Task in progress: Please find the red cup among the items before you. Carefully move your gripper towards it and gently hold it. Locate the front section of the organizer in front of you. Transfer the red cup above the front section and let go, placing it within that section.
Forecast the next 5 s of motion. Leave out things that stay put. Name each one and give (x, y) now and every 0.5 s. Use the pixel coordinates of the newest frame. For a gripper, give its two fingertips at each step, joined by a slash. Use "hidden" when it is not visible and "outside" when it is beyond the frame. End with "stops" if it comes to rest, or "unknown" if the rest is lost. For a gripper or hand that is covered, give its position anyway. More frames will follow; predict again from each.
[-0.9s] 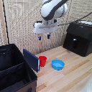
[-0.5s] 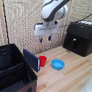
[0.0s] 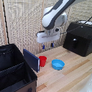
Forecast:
red cup: (43, 61) (43, 61) (43, 61) (42, 61) (42, 60) (43, 57) (43, 47) (41, 43) (33, 46) (25, 48) (17, 60)
gripper: (52, 46)/(45, 48) (52, 52)/(44, 54) (50, 57)/(43, 59) (49, 59)/(42, 61) (48, 61)/(44, 61) (47, 57)/(47, 57) (48, 47)/(48, 47) (46, 40)/(46, 40) (39, 38)/(39, 38) (31, 43)/(31, 43) (23, 57)/(22, 58)

